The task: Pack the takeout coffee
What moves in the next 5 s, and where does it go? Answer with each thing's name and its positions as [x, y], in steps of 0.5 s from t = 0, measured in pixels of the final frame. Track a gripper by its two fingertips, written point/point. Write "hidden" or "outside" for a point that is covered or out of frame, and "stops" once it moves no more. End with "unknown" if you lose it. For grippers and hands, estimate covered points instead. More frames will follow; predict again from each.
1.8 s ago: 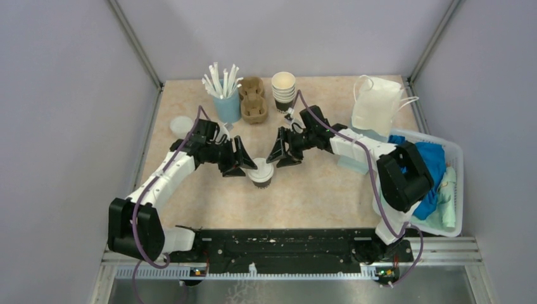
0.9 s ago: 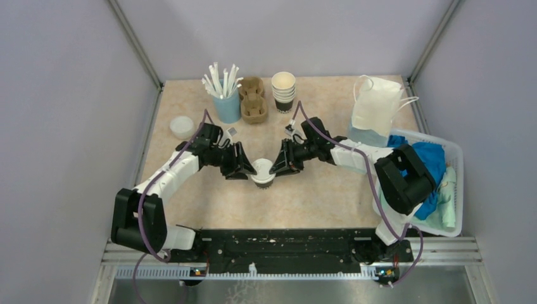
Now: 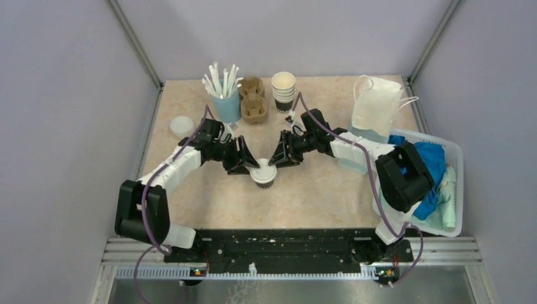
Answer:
robot's left gripper: [250, 172]/[259, 166] [249, 161]/[263, 154] [246, 179]/[257, 172] [248, 178]/[256, 174] [242, 174]/[253, 169] [248, 182]/[256, 177] [247, 178]/[257, 172] [249, 181]/[257, 177] [247, 177]/[257, 171] [247, 178]/[257, 173] [240, 167]/[255, 160]
robot's right gripper: [269, 164]/[274, 167] [268, 171]/[276, 176] [269, 164]/[276, 167] [271, 169]/[275, 172] [275, 167]/[280, 170] [272, 174]/[278, 177] [272, 175]/[279, 178] [272, 175]/[277, 177] [273, 171]/[281, 175] stops

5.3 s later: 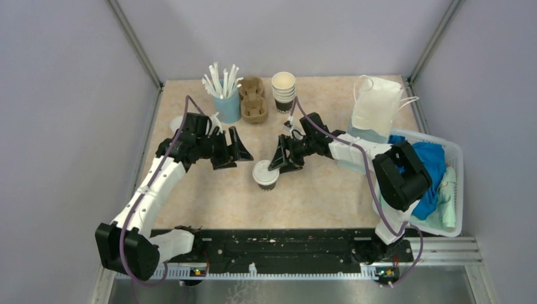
black coffee cup with white lid: [266, 175] [245, 186] [215, 200] [208, 203] stops
robot's left gripper: [237, 164]/[252, 158] [232, 150]/[248, 144] [219, 141]/[237, 136] [214, 138]/[234, 132] [229, 138]/[246, 129] [225, 139]/[244, 133] [225, 144]/[244, 140] [226, 144]/[245, 141] [227, 144]/[246, 141] [227, 143]/[246, 139] [229, 140]/[247, 135]
robot's right gripper: [269, 169]/[278, 172] [248, 183]/[256, 184] [213, 197]/[223, 198] [229, 180]/[246, 178] [278, 100]/[299, 100] [284, 82]/[301, 83] [288, 81]/[295, 81] [294, 78]/[294, 78] stops

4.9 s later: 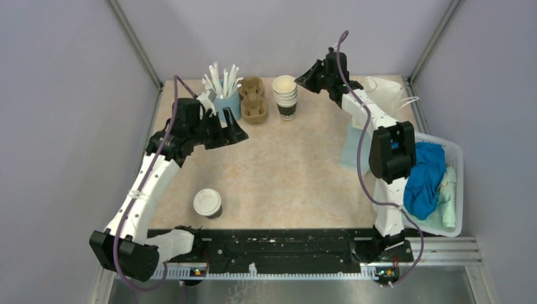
stack of paper cups: [285, 99] [284, 104] [283, 123] [283, 124] [285, 124] [286, 127] [288, 128] [289, 127] [289, 126] [287, 115] [282, 101]
black paper cup with cream interior: [284, 90] [283, 96] [282, 115] [283, 116] [283, 117] [284, 119] [284, 113] [269, 99] [257, 114] [260, 151] [271, 173]
robot's left gripper: [228, 140]/[247, 136] [240, 120]/[256, 114] [266, 111]/[276, 107] [268, 116]/[276, 113] [270, 117]/[274, 115] [272, 119]/[272, 119] [271, 114]/[271, 114] [258, 94]/[258, 94] [238, 110]/[238, 110] [248, 153]/[248, 153] [262, 169]/[262, 169]
robot's right gripper: [296, 81]/[296, 82] [293, 87]/[293, 87] [292, 104]/[292, 104] [292, 105]/[292, 105] [291, 105]/[291, 105] [291, 111]/[299, 114] [297, 111]/[312, 115] [299, 113]/[318, 114] [294, 119]/[305, 117] [297, 102]/[297, 102] [289, 87]/[289, 87]

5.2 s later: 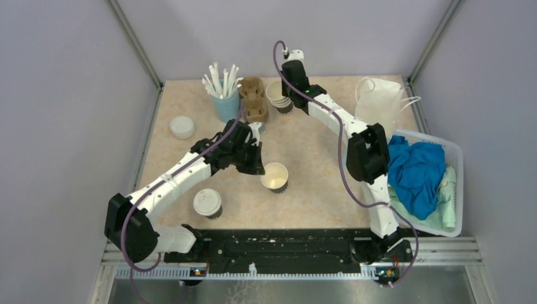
white plastic lid: [182, 126] [182, 126] [182, 126] [182, 126] [182, 126] [182, 126] [183, 126] [185, 125] [184, 118] [207, 108] [243, 101]
robot's left gripper: [264, 172]/[264, 172] [263, 180]/[263, 180] [249, 169]/[267, 172] [188, 137]/[207, 128] [165, 138]/[177, 132] [168, 132]/[174, 129] [171, 131]/[174, 129] [173, 129]/[173, 129] [172, 126]/[172, 126] [194, 109]/[194, 109] [263, 100]/[263, 100]
robot's right gripper: [288, 86]/[288, 86] [284, 88]/[291, 88] [281, 97]/[301, 96] [293, 118]/[313, 115] [289, 124]/[308, 120] [288, 126]/[306, 122] [288, 126]/[305, 122] [288, 127]/[305, 124] [289, 127]/[305, 123] [279, 131]/[298, 125] [268, 114]/[277, 105]

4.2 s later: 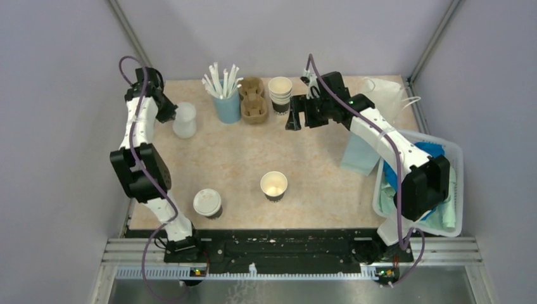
white plastic lid: [185, 112] [221, 105] [257, 98] [266, 97] [267, 99] [267, 99] [270, 106] [277, 149] [278, 181] stops
robot's left gripper: [173, 118]/[173, 118] [235, 101]/[235, 101] [265, 102]/[265, 102] [266, 103]/[266, 103] [268, 104]/[268, 104] [269, 104]/[269, 104] [270, 111]/[267, 106] [225, 135]/[231, 120] [202, 135]/[219, 123] stops
robot's right gripper: [287, 127]/[305, 124] [271, 125]/[287, 118] [269, 107]/[276, 99] [269, 105]/[274, 98] [267, 104]/[271, 99] [267, 104]/[270, 99] [267, 104]/[270, 101] [277, 159]/[291, 149] [275, 189]/[289, 172] [272, 191]/[285, 173] [270, 192]/[282, 174]

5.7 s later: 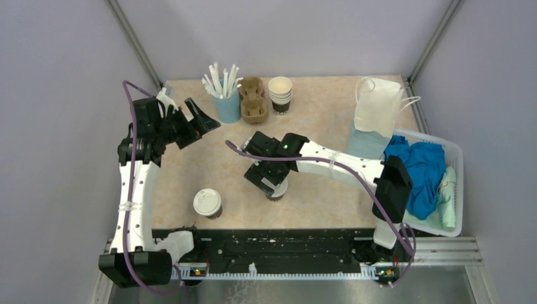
robot's left gripper: [202, 135]/[218, 124] [245, 158]/[260, 151] [260, 178]/[273, 175] [262, 183]/[271, 180] [263, 185]/[267, 184] [259, 187]/[269, 184] [262, 184]/[268, 182] [256, 186]/[270, 182] [260, 181]/[263, 180] [260, 186]/[262, 185] [261, 188]/[263, 187]
robot's right gripper: [268, 191]/[283, 171] [286, 169]/[302, 159] [277, 181]/[288, 177] [279, 184]/[288, 182] [279, 182]/[287, 181] [280, 180]/[291, 179] [278, 179]/[285, 181] [284, 175]/[296, 176] [292, 177]/[297, 177] [289, 179]/[294, 180] [288, 181]/[292, 181]

